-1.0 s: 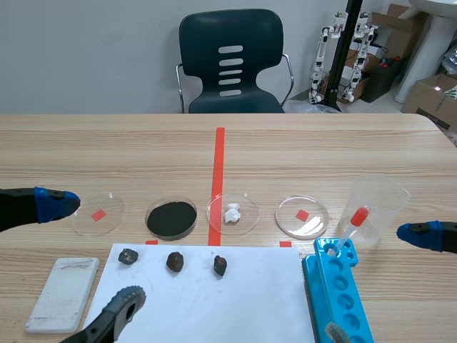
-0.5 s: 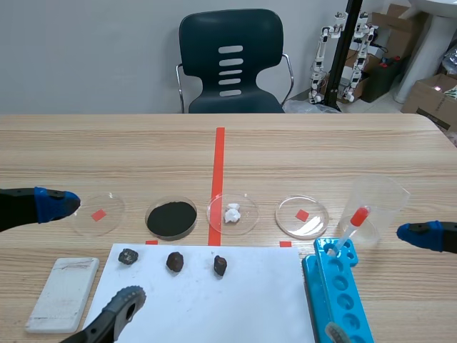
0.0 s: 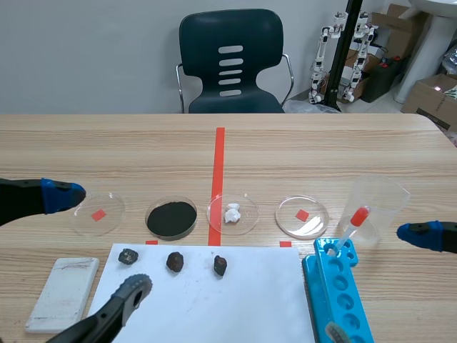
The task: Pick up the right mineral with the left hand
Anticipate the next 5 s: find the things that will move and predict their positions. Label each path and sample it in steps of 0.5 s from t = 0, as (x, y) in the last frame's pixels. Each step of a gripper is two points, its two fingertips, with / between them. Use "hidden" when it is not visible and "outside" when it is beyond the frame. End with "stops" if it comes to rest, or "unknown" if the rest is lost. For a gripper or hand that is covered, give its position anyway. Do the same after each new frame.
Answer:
robot's left gripper: (66, 220)/(121, 293) (135, 231)/(189, 281) (175, 240)/(231, 268) (195, 259)/(254, 272) (195, 251)/(251, 263) (189, 250)/(244, 261) (190, 262)/(237, 272) (199, 264)/(233, 271) (201, 261)/(235, 269) (198, 264)/(231, 273) (199, 266)/(230, 273)

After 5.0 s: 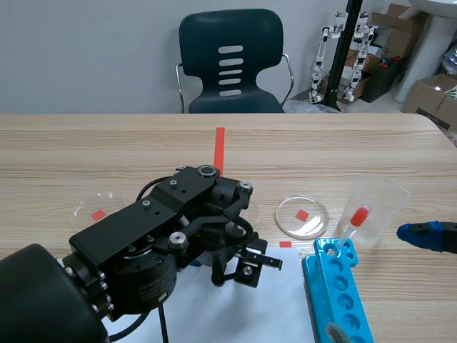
dark brown mineral: hidden hidden hidden hidden (107, 224) (74, 224) (79, 228) stops
robot's left gripper: (199, 266)/(230, 273) (209, 268)/(220, 271) (209, 268)/(218, 270) (177, 242)/(187, 244) (80, 228)/(92, 229) (53, 253)/(64, 259) (64, 247)/(75, 254) stops

